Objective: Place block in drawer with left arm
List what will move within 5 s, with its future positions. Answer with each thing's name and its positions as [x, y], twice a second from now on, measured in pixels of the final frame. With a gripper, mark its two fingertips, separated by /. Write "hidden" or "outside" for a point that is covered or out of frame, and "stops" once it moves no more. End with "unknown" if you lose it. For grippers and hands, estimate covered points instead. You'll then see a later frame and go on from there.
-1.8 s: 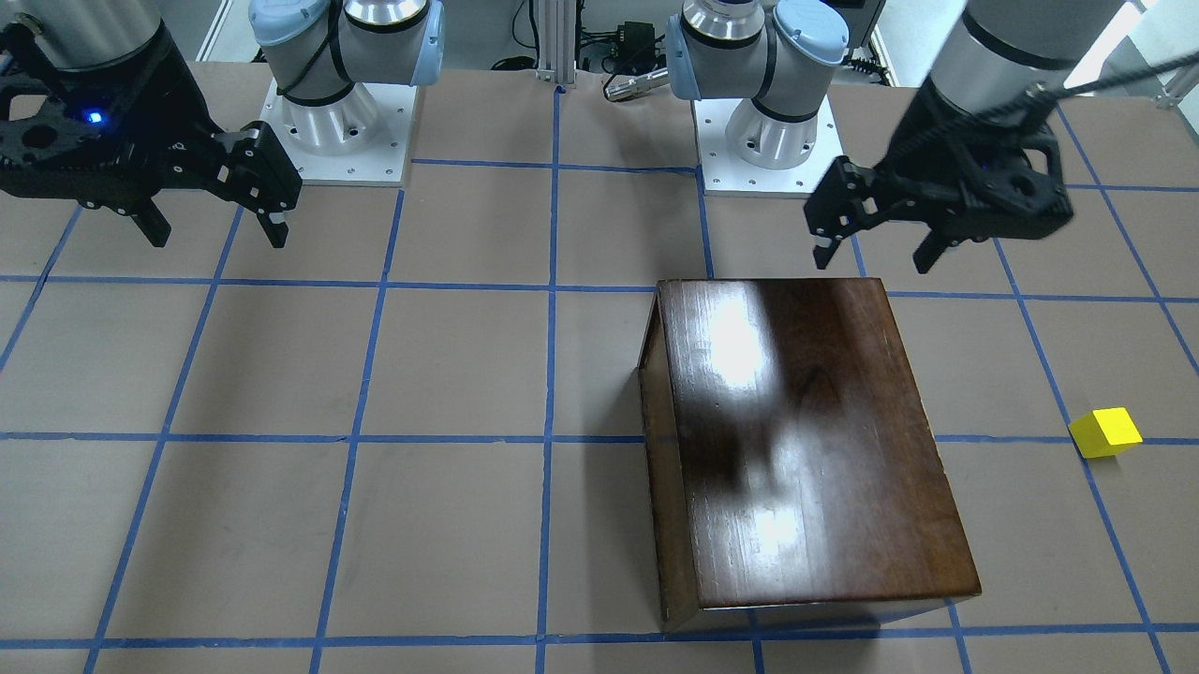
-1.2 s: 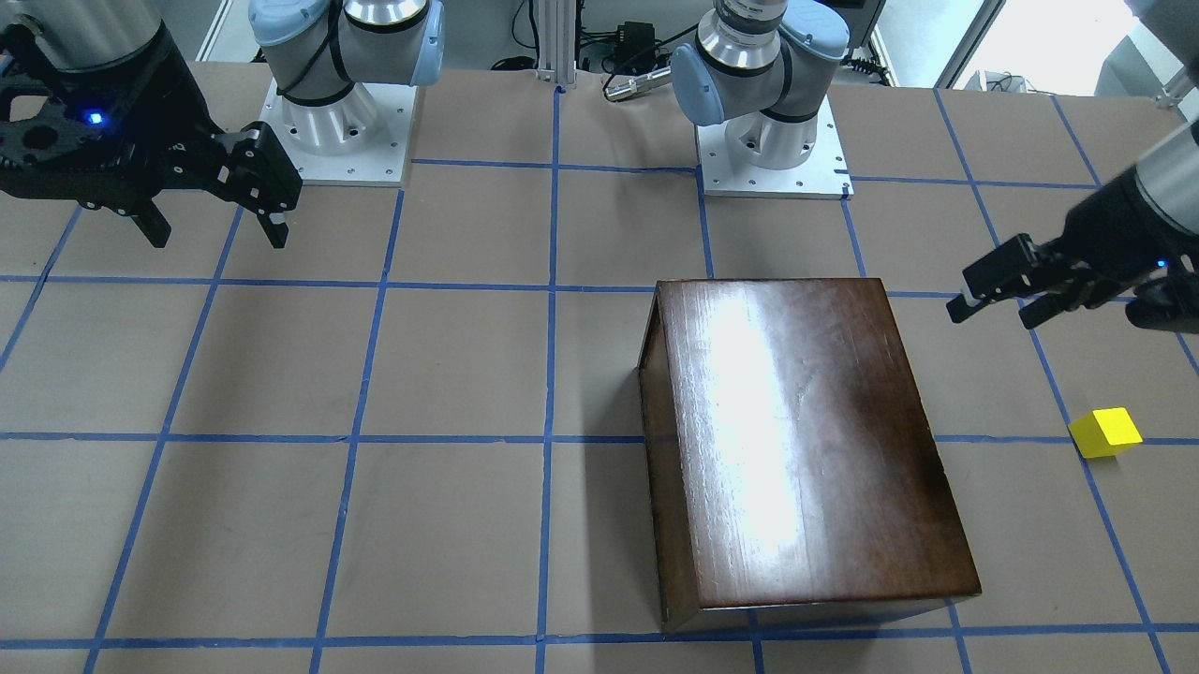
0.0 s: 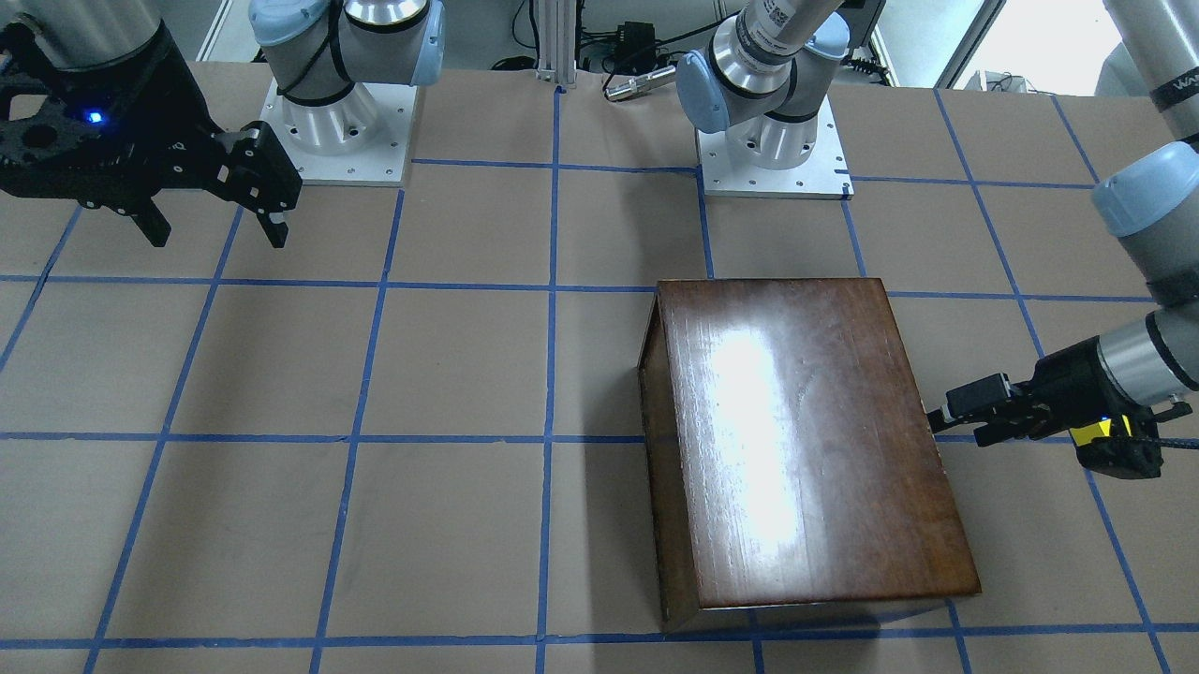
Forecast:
wooden drawer with white handle: hidden hidden hidden hidden hidden [827, 444] [842, 444] [859, 444] [877, 444] [892, 444] [899, 444]
robot's left gripper: [971, 438]/[925, 425] [962, 441]/[916, 428] [952, 444]/[907, 432] [947, 448]/[903, 436] [954, 449]/[909, 437] [972, 449]/[922, 438] [985, 447]/[934, 437] [1006, 442]/[956, 434] [1021, 438]/[972, 432] [1036, 434]/[989, 429] [1045, 431]/[999, 427]

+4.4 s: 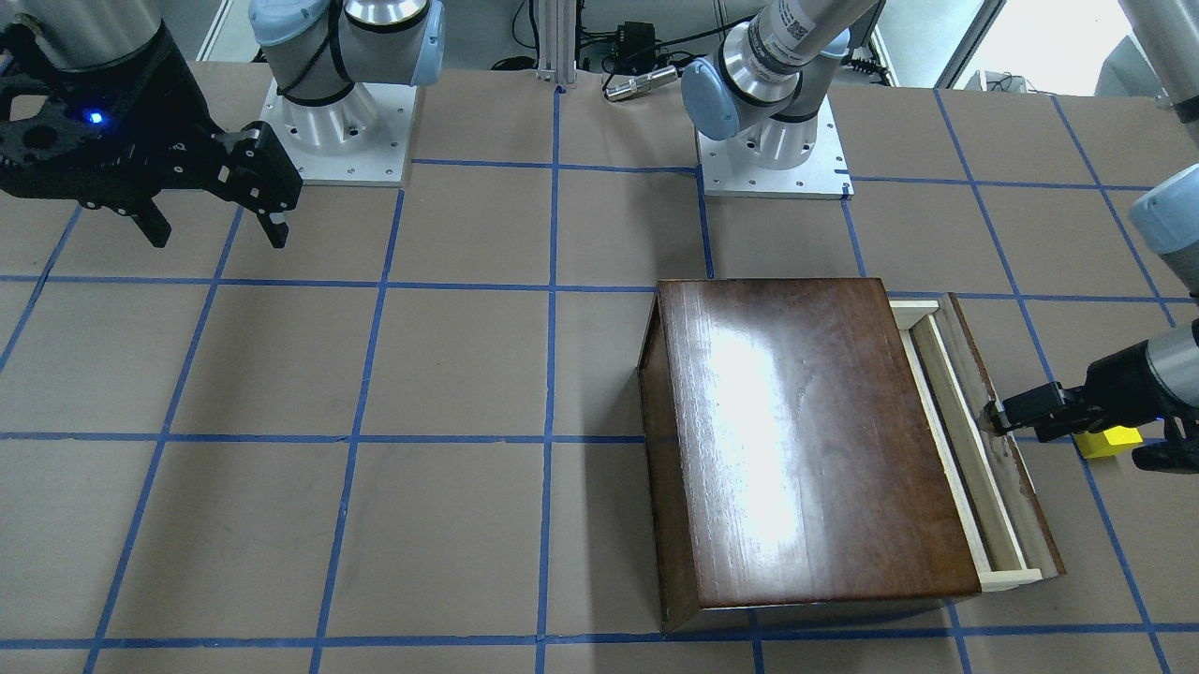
robot's left gripper: [1032, 435]/[985, 430] [1043, 431]/[997, 428] [1049, 430]/[1003, 425] [1057, 429]/[1010, 425] [1075, 430]/[1026, 425] [1151, 417]/[1094, 407] [1192, 431]/[1124, 398] [1197, 471]/[1136, 414] [1138, 469]/[1097, 409] [1134, 451]/[1097, 393] [1127, 450]/[1092, 393]

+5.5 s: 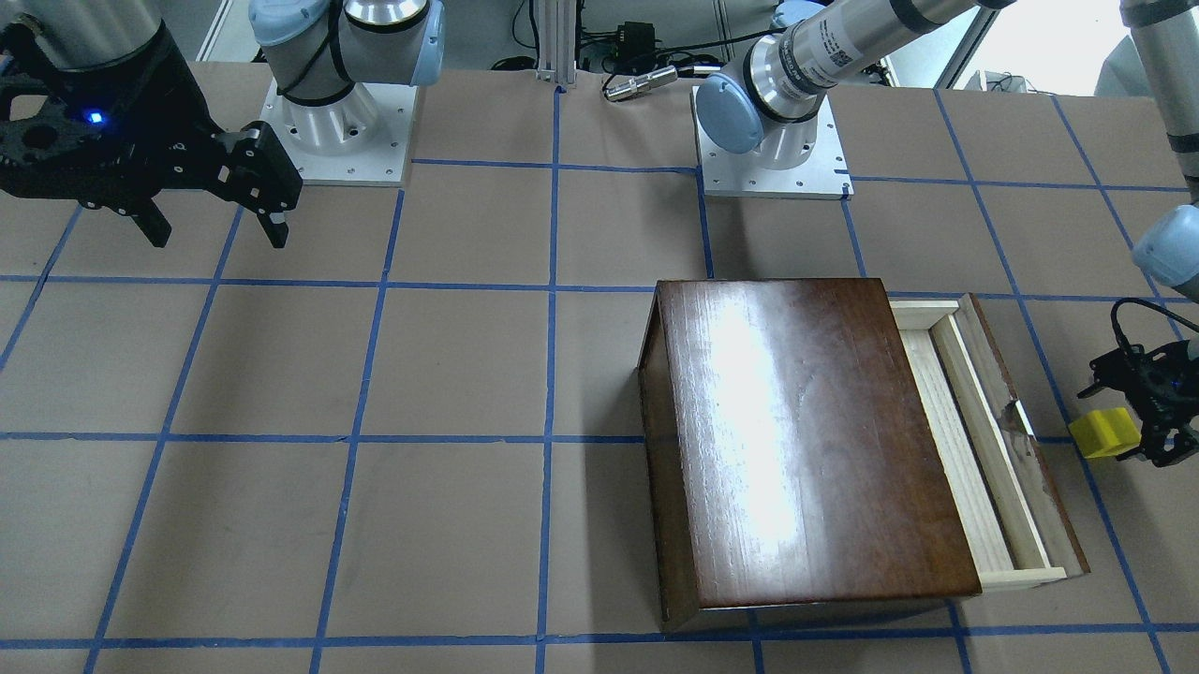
yellow block: [1105, 433] [1105, 433] [1104, 433] [1103, 433] [1111, 430] [1130, 421] [1159, 392] [1113, 388] [1033, 396] [972, 404] [972, 410]
robot's left gripper: [1118, 456]/[1082, 399] [1115, 460]/[1080, 403] [1114, 460]/[1082, 406] [1112, 460]/[1086, 416] [1107, 456]/[1088, 423] [1131, 448]/[1109, 415] [1175, 416]/[1151, 379] [1141, 407]/[1117, 365] [1017, 423]/[999, 379] [975, 432]/[961, 388] [979, 440]/[966, 397]

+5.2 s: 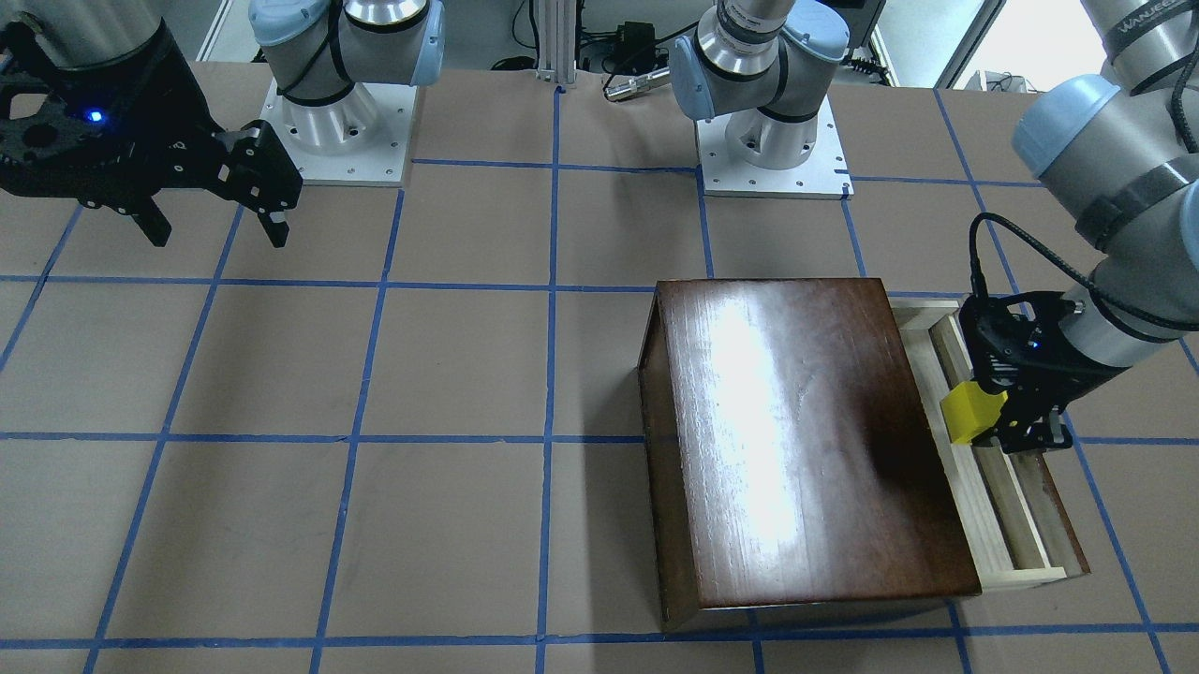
yellow block: [972, 412] [965, 420] [959, 427] stops
robot's left gripper: [977, 440]/[964, 397] [968, 445]/[955, 403] [961, 453]/[948, 410] [970, 459]/[948, 398] [998, 449]/[964, 383] [981, 398]/[926, 337] [926, 353]/[853, 296] [918, 342]/[828, 298] [909, 311]/[813, 290] [878, 287]/[785, 285] [859, 281]/[767, 283]

